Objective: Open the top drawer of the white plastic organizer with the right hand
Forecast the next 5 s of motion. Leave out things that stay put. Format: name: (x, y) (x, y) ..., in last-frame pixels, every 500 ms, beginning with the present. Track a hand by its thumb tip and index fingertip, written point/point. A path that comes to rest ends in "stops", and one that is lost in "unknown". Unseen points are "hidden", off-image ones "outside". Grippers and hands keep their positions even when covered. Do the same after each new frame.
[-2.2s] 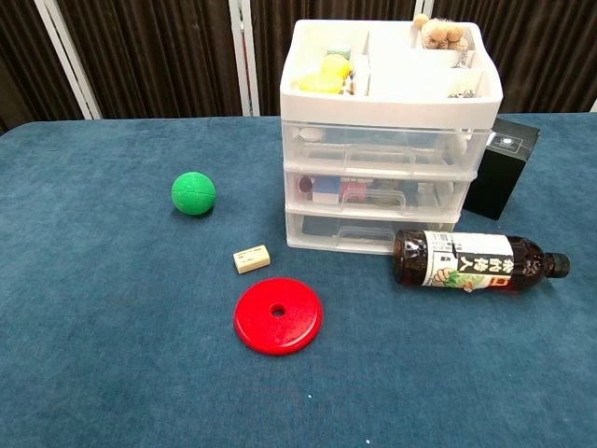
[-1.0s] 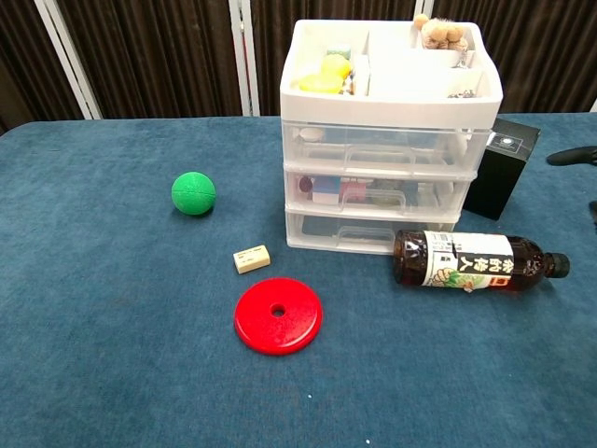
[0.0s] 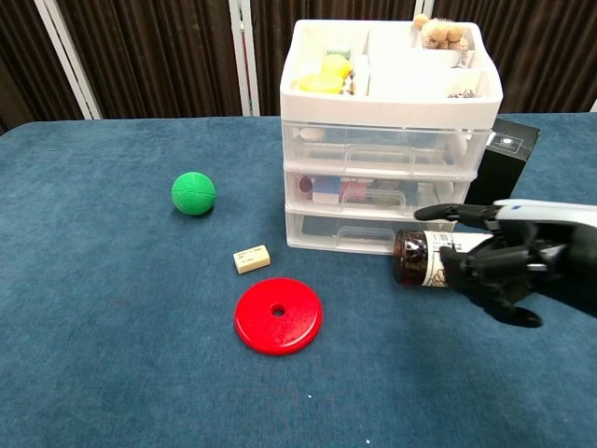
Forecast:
white plastic organizer: (384, 137) (384, 137) (384, 137) (384, 137) (381, 137) (375, 139) (367, 146) (363, 152) stops
clear plastic top drawer: (383, 133) (383, 133) (383, 133) (383, 133) (380, 132) (374, 134) (365, 144) (358, 154) stops
brown tea bottle: (478, 261) (478, 261) (478, 261) (478, 261) (478, 261) (480, 270) (490, 304) (502, 345) (506, 360) stops
right robot hand: (442, 249)/(415, 216) (375, 234)/(365, 203) (359, 191)/(357, 172) (350, 180)/(355, 166) (343, 171)/(347, 162) (333, 167)/(335, 162) (322, 178)/(320, 172) (317, 193)/(305, 187) (315, 202)/(296, 197) (325, 205)/(299, 200) (349, 188)/(314, 184)

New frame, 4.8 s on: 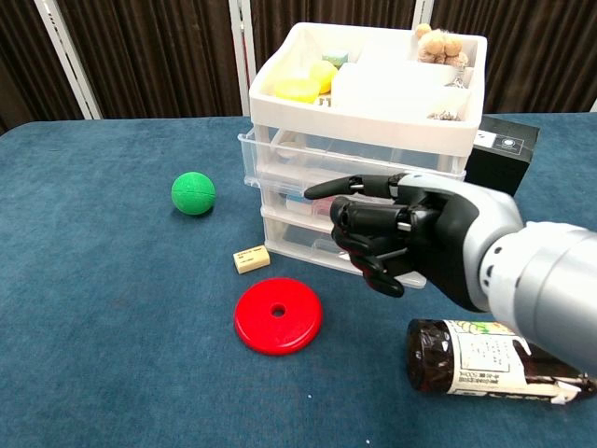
clear plastic top drawer: (356, 157) (356, 157) (358, 157) (358, 157) (358, 157) (358, 157) (358, 157) (358, 157) (358, 157) (353, 173) (344, 188)
right robot hand: (338, 201)/(305, 195) (366, 170)/(328, 166) (400, 153)/(354, 157) (431, 154)/(376, 161) (441, 151)/(390, 140) (443, 164)/(396, 155) (447, 175)/(395, 138) (454, 189)/(401, 147) (466, 203)/(413, 161) (448, 200)/(410, 206) (445, 208)/(404, 218)

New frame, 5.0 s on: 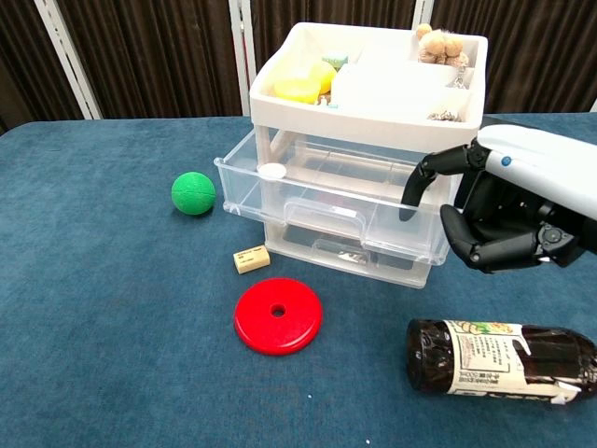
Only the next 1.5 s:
clear plastic top drawer: (344, 188) (340, 197) stops
right robot hand: (445, 208)/(404, 218) (448, 227)/(390, 197) (463, 219)/(401, 153) (547, 176)/(499, 95)

